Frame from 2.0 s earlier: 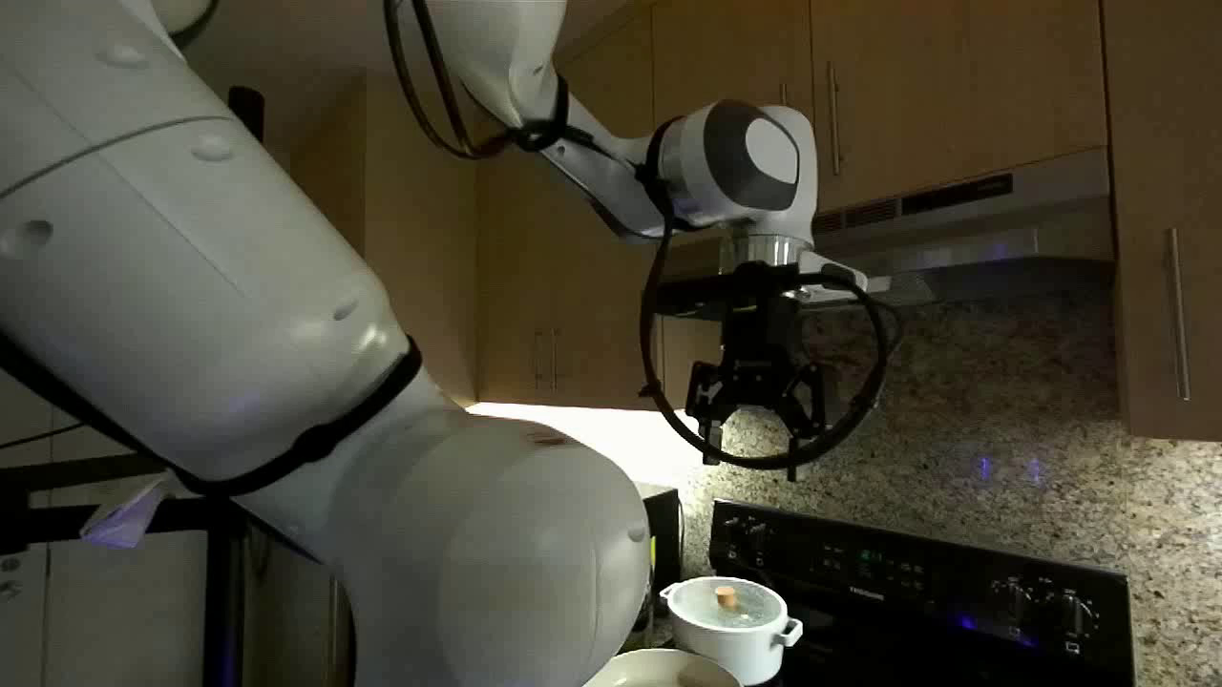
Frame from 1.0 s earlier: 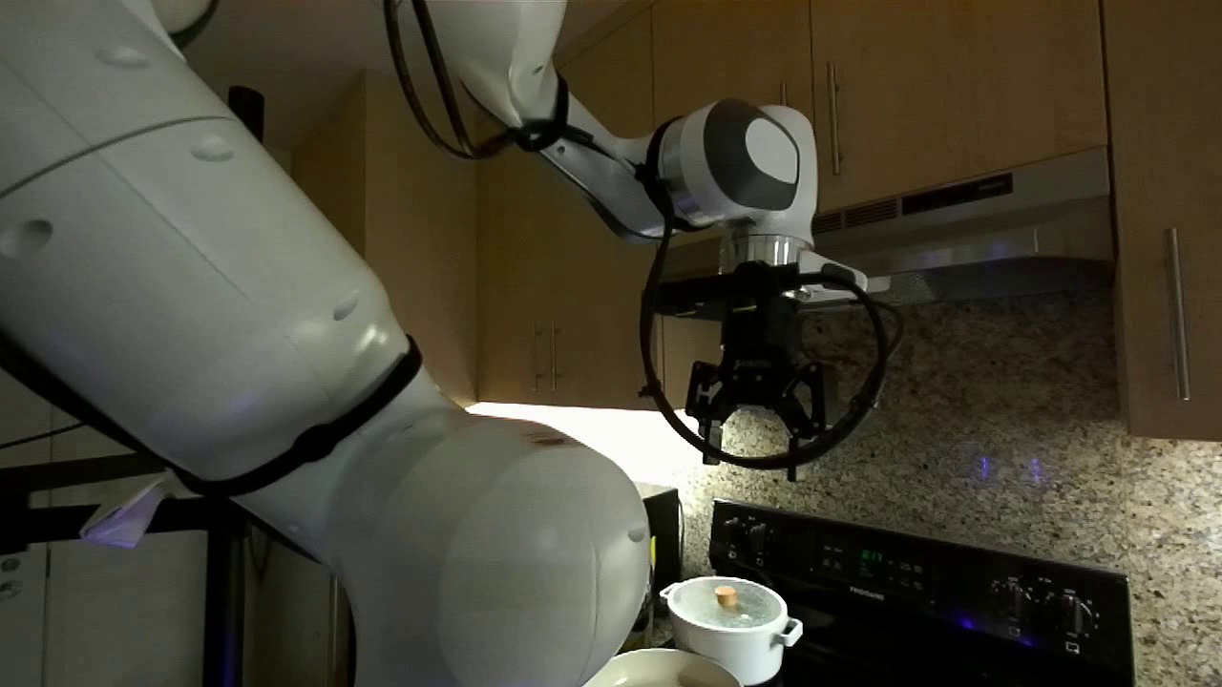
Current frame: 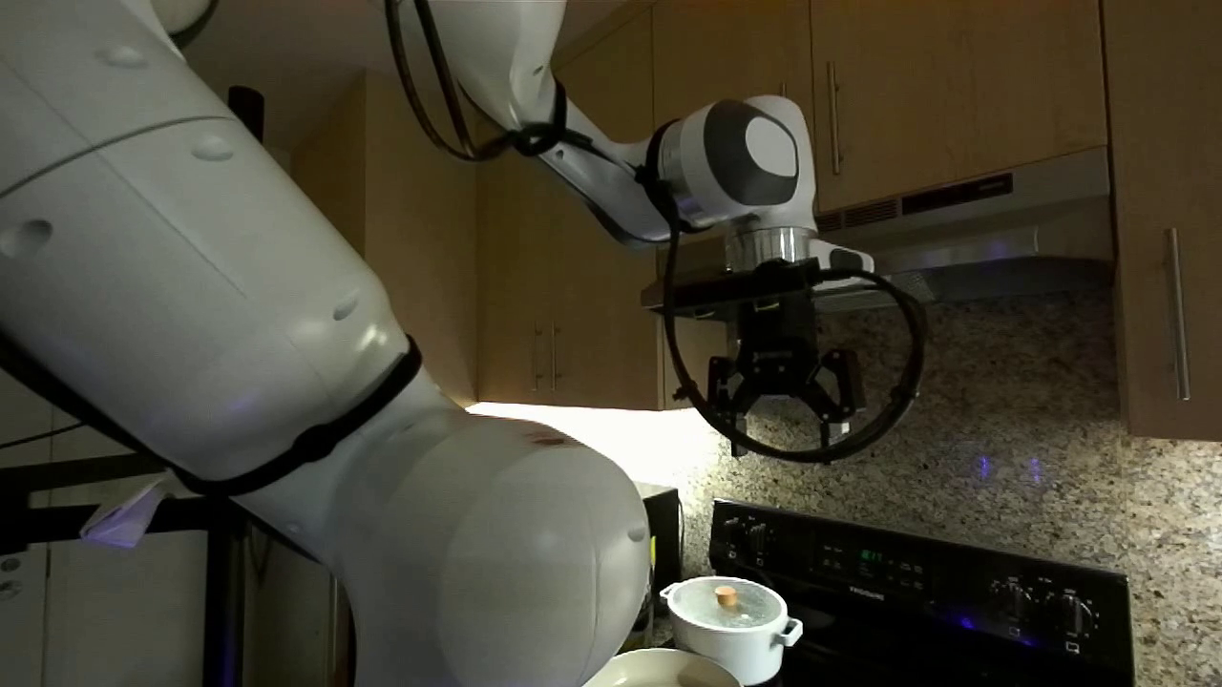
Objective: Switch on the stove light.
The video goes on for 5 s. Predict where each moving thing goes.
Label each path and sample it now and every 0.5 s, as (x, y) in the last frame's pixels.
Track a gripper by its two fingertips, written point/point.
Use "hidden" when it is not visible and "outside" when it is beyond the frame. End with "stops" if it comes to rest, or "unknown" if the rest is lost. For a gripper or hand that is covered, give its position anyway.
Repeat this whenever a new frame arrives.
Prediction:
gripper: (828, 464)/(745, 456) (874, 443)/(786, 451) (894, 417)/(811, 436) (906, 391)/(829, 422) (906, 379)/(832, 414) (900, 349)/(831, 385) (915, 315)/(849, 356) (917, 315)/(851, 356) (902, 294)/(841, 333) (894, 240)/(841, 278) (918, 150)/(864, 196)

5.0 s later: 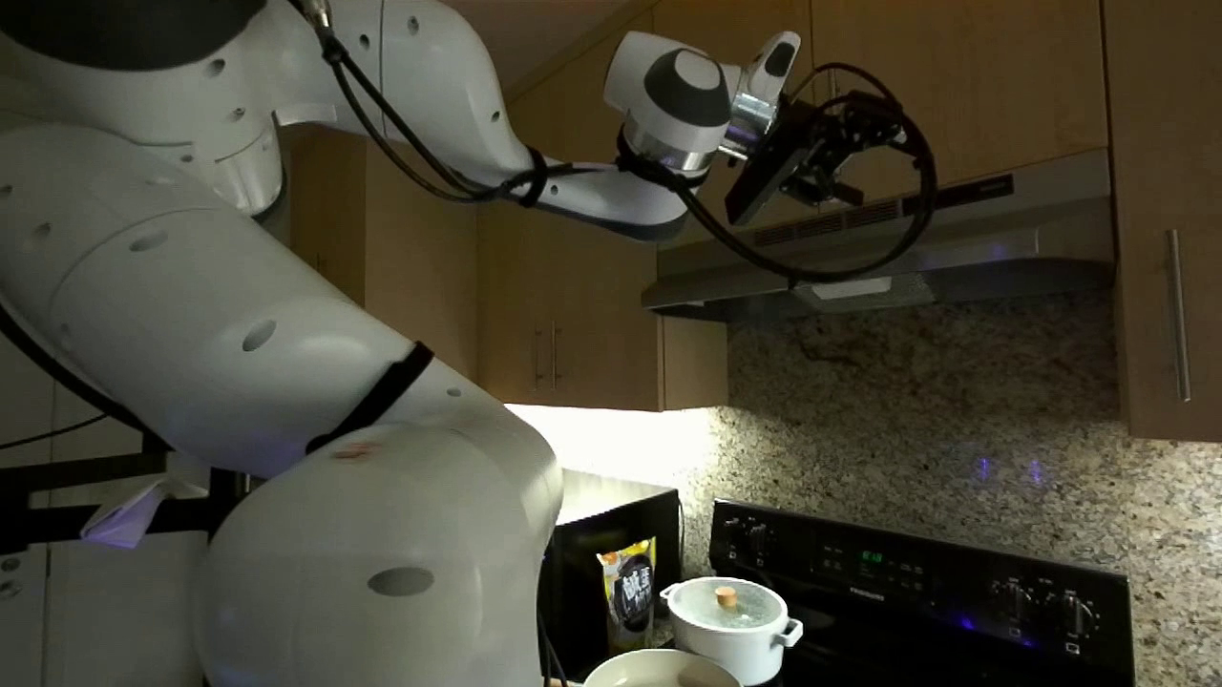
gripper: (918, 150)/(864, 196) (918, 148)/(864, 193) (918, 148)/(864, 194) (911, 124)/(857, 173) (929, 130)/(869, 174) (885, 170)/(828, 198) (885, 158)/(825, 182) (884, 164)/(825, 188) (917, 174)/(855, 199) (883, 184)/(824, 202) (915, 186)/(853, 202)

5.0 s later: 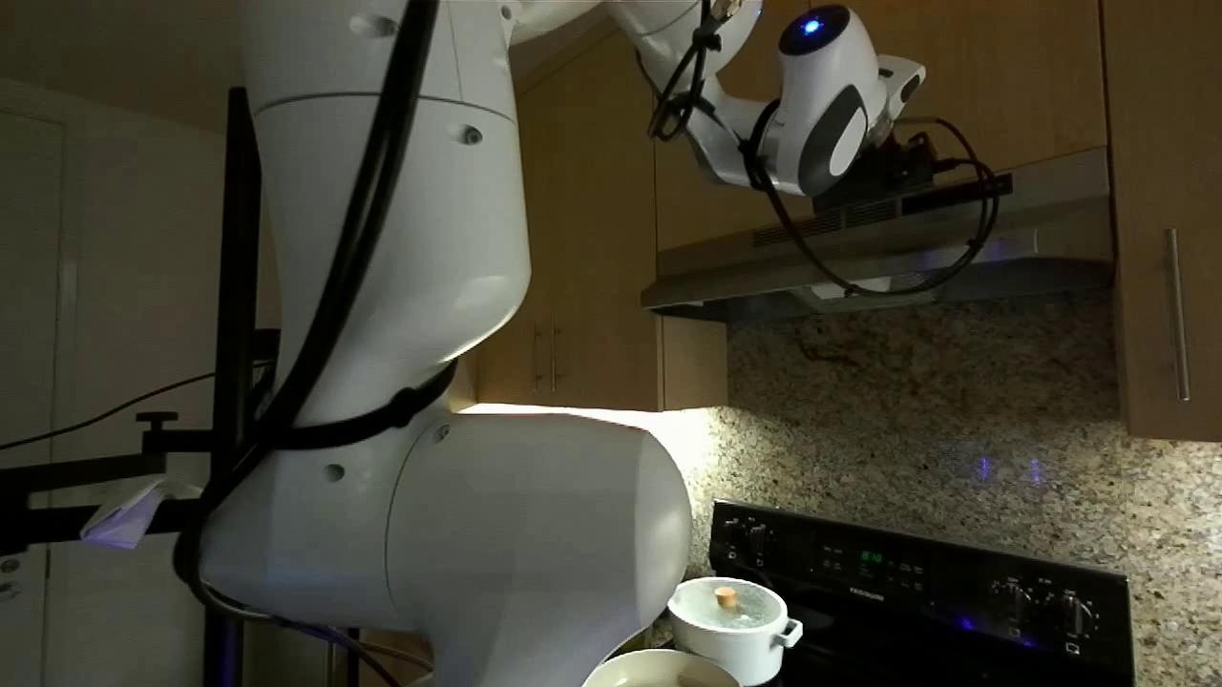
gripper: (915, 186)/(853, 202) (926, 191)/(864, 207) (929, 195)/(867, 210) (935, 196)/(872, 211) (939, 193)/(876, 206) (952, 201)/(889, 213) (961, 205)/(898, 219) (959, 211)/(898, 224) (940, 216)/(881, 228) (938, 214)/(879, 226) (903, 176)/(845, 194)

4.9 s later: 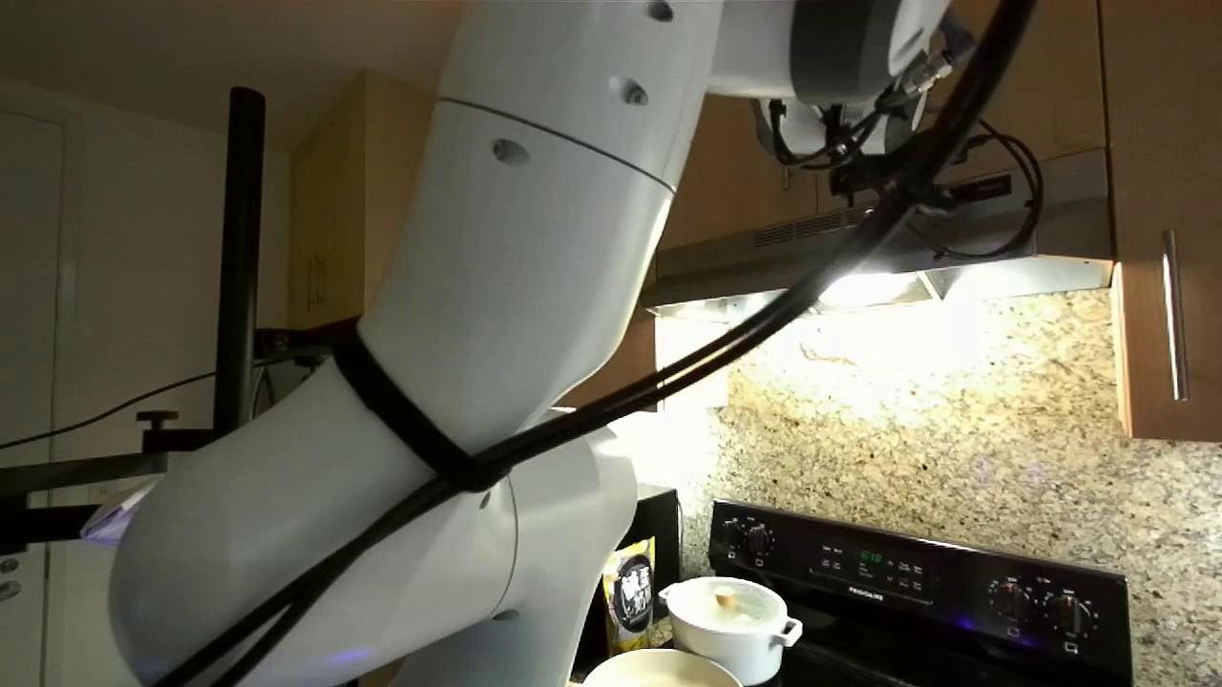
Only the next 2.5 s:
gripper: (909, 184)/(852, 199) (917, 171)/(857, 196) (931, 145)/(865, 183) (888, 244)/(818, 262) (878, 341)/(806, 337) (877, 395)/(802, 387)

